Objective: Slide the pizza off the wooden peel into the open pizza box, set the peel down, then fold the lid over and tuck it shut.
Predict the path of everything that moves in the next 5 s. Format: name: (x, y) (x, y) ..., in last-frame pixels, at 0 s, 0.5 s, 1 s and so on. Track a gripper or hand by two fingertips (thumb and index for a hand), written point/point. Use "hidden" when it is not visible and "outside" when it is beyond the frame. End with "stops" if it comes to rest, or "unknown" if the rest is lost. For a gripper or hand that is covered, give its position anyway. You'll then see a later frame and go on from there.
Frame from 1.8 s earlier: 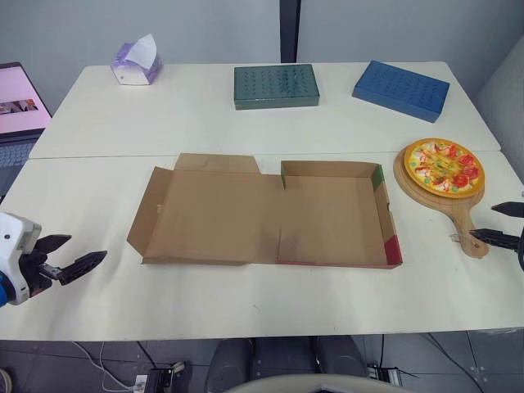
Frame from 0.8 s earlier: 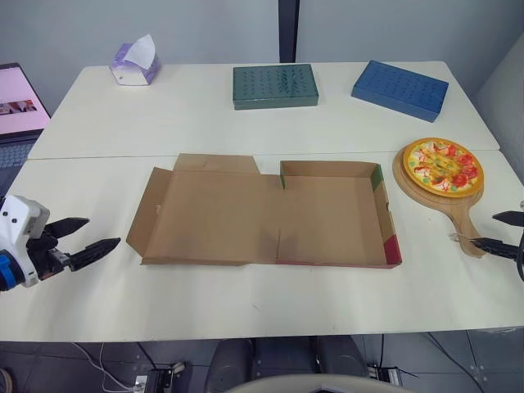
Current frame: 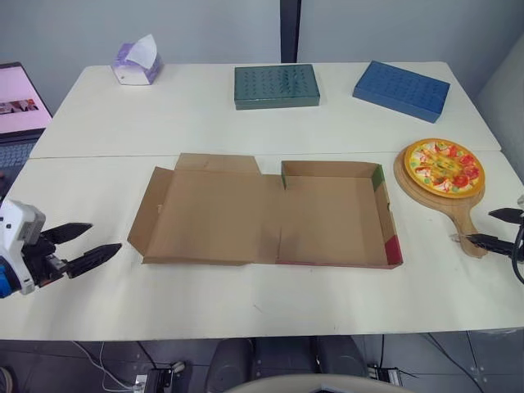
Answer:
toy pizza: (444, 168) (448, 170) (448, 170) (448, 170) (443, 168) (434, 163) (420, 156) (406, 149) (383, 158) (353, 181) (323, 210)
wooden pizza peel: (442, 188) (446, 189) (446, 189) (446, 189) (442, 188) (435, 185) (424, 177) (413, 169) (398, 169) (388, 170) (406, 151)
left gripper: (93, 224)/(123, 244) (206, 205)/(216, 248) (253, 209)/(255, 263) (262, 213)/(261, 270) (262, 213)/(263, 270) (261, 208)/(264, 265) (252, 207)/(257, 261) (241, 206)/(250, 257) stops
right gripper: (488, 214)/(465, 237) (482, 210)/(459, 236) (492, 214)/(459, 228) (478, 216)/(448, 224) (471, 216)/(450, 221) (467, 212)/(451, 216) (465, 201)/(451, 209) (464, 188)/(450, 202) (454, 181)/(442, 199) (445, 175)/(437, 195) (469, 159)/(459, 180)
human hand: outside (8, 161)/(6, 152) (34, 150)/(43, 136) outside outside outside outside outside outside outside outside

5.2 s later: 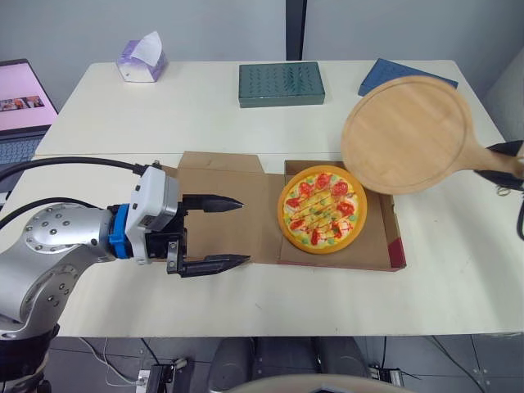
toy pizza: (322, 210) (321, 216) (321, 216) (321, 216) (322, 217) (324, 217) (326, 218) (326, 218) (325, 218) (320, 220) (314, 221)
wooden pizza peel: (419, 138) (461, 145) (455, 188) (452, 192) (453, 194) (455, 196) (457, 197) (460, 198) (462, 199) (460, 198) (458, 198)
cardboard pizza box: (269, 214) (269, 214) (269, 214) (269, 214) (271, 214) (272, 214) (274, 214) (275, 214) (275, 213) (267, 205) (259, 196)
left gripper: (244, 205)/(251, 257) (252, 199)/(258, 253) (270, 197)/(274, 256) (274, 192)/(279, 251) (243, 206)/(247, 257) (202, 225)/(205, 265) (161, 243)/(164, 273) (169, 235)/(170, 264) (185, 223)/(183, 252) (179, 218)/(178, 237) (173, 212)/(172, 222)
right gripper: (486, 148)/(474, 170) (512, 172)/(498, 189) (497, 222)/(476, 228) (506, 227)/(474, 232) (463, 209)/(438, 226) (406, 185)/(393, 216) (350, 162)/(349, 206) (341, 156)/(342, 203) (344, 153)/(344, 199) (350, 146)/(345, 189) (356, 139)/(346, 178)

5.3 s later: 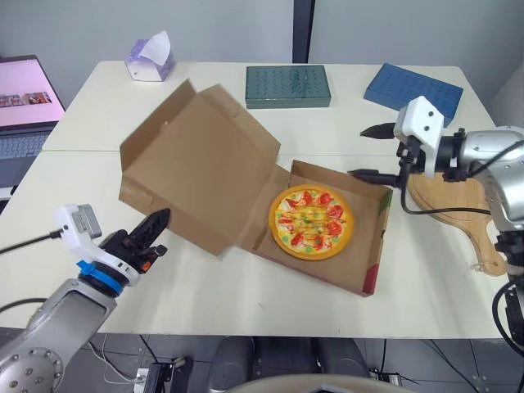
toy pizza: (311, 222) (299, 220) (284, 218) (275, 216) (273, 214) (270, 212) (280, 207) (292, 207) (298, 212) (301, 215) (302, 216)
wooden pizza peel: (457, 197) (454, 196) (452, 194) (450, 194) (449, 193) (448, 193) (446, 191) (445, 191) (446, 192) (449, 194) (449, 195)
cardboard pizza box: (254, 192) (257, 179) (262, 176) (264, 175) (264, 171) (264, 166) (279, 159) (298, 161) (306, 177) (310, 197) (311, 198)
left gripper: (169, 209)/(169, 214) (174, 183)/(173, 188) (182, 159)/(180, 163) (188, 143)/(185, 147) (189, 134)/(187, 138) (191, 124)/(188, 128) (213, 113)/(211, 117) (238, 117)/(236, 122) (245, 139)/(243, 144) (244, 165)/(243, 170) (233, 181)/(247, 190)
right gripper: (359, 134)/(347, 172) (365, 167)/(360, 177) (357, 209)/(356, 213) (348, 202)/(348, 206) (340, 168)/(340, 171) (332, 134)/(332, 137) (346, 123)/(345, 126) (362, 130)/(361, 133) (364, 145)/(362, 148) (363, 163)/(361, 166) (365, 179)/(356, 187)

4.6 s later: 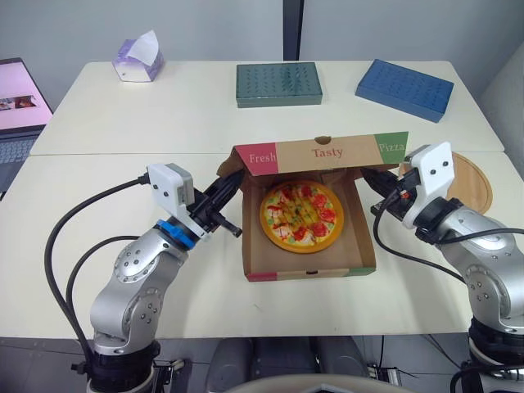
cardboard pizza box: (311, 201) (311, 197) (311, 196) (313, 197) (306, 197) (309, 197) (313, 196) (312, 191) (314, 186) (314, 203) (314, 220)
left gripper: (244, 170)/(243, 175) (231, 184)/(248, 194) (209, 187)/(230, 207) (197, 117)/(206, 128) (201, 99)/(204, 103) (209, 123)/(226, 136) (218, 149)/(246, 169) (234, 156)/(245, 161) (244, 158)/(248, 158) (245, 178)/(249, 181) (241, 200)/(245, 206)
right gripper: (363, 167)/(360, 170) (366, 182)/(355, 191) (378, 190)/(353, 208) (390, 189)/(361, 211) (389, 184)/(360, 208) (384, 176)/(353, 198) (377, 167)/(349, 186) (367, 165)/(358, 172) (364, 162)/(362, 164) (365, 177)/(362, 180) (367, 206)/(364, 209)

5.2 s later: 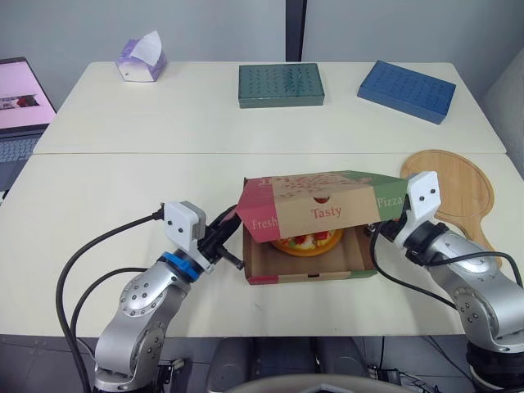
cardboard pizza box: (314, 224) (314, 224) (312, 226) (311, 226) (310, 227) (307, 228) (303, 229) stops
left gripper: (239, 205)/(243, 212) (237, 226)/(255, 243) (192, 196)/(207, 222) (231, 196)/(240, 212) (270, 196)/(272, 202) (276, 197)/(277, 201) (275, 198)/(276, 202) (277, 201)/(278, 204) (279, 209)/(279, 212) (276, 223)/(276, 226) (273, 237)/(273, 240)
right gripper: (368, 218)/(365, 221) (374, 210)/(355, 225) (387, 203)/(377, 243) (390, 228)/(384, 251) (392, 252)/(391, 258) (393, 254)/(391, 261) (394, 250)/(390, 262) (375, 244)/(368, 275) (357, 237)/(348, 285) (361, 232)/(349, 278) (365, 226)/(350, 270)

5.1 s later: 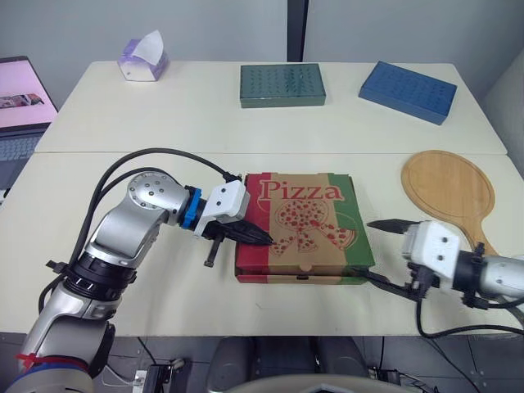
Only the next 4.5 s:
left gripper: (273, 240)/(273, 243) (272, 239)/(272, 243) (271, 239)/(271, 242) (267, 234)/(267, 237) (247, 226)/(247, 229) (228, 258)/(228, 261) (241, 252)/(241, 255) (237, 238)/(237, 242) (221, 222)/(221, 225) (238, 223)/(238, 227)
right gripper: (366, 224)/(350, 269) (368, 237)/(357, 267) (369, 251)/(364, 265) (366, 261)/(365, 263) (345, 260)/(345, 263) (343, 262)/(343, 265) (343, 261)/(343, 265) (355, 249)/(355, 252) (375, 230)/(374, 233) (357, 233)/(357, 237)

